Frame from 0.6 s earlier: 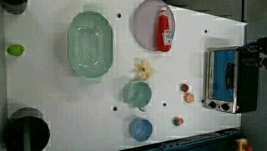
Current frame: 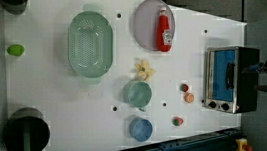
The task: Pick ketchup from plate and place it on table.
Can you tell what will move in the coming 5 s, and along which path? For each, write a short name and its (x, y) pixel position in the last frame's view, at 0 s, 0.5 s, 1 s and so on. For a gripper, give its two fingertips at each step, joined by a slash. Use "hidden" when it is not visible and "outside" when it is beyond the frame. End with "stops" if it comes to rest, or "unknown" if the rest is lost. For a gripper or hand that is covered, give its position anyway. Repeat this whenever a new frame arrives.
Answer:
red ketchup bottle: (164, 31) (164, 31) (164, 31) (164, 31) (164, 31) (164, 31) (164, 30) (164, 28) (173, 29) (186, 36) (184, 55)
black robot gripper: (242, 71)/(254, 87) (225, 59)/(236, 75) (207, 52)/(219, 65) (188, 49)/(202, 57) (175, 43)/(189, 48) (165, 38)/(178, 43) (158, 34)/(170, 37) (156, 32)/(168, 35) (165, 33)/(176, 36) (178, 40)/(191, 42) (177, 58)/(189, 60)

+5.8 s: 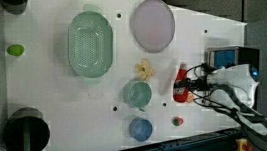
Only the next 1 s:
red ketchup bottle: (181, 84) (178, 76) (172, 74)
black robot gripper: (174, 86)/(186, 88) (170, 78)/(183, 81) (179, 66)/(191, 72)

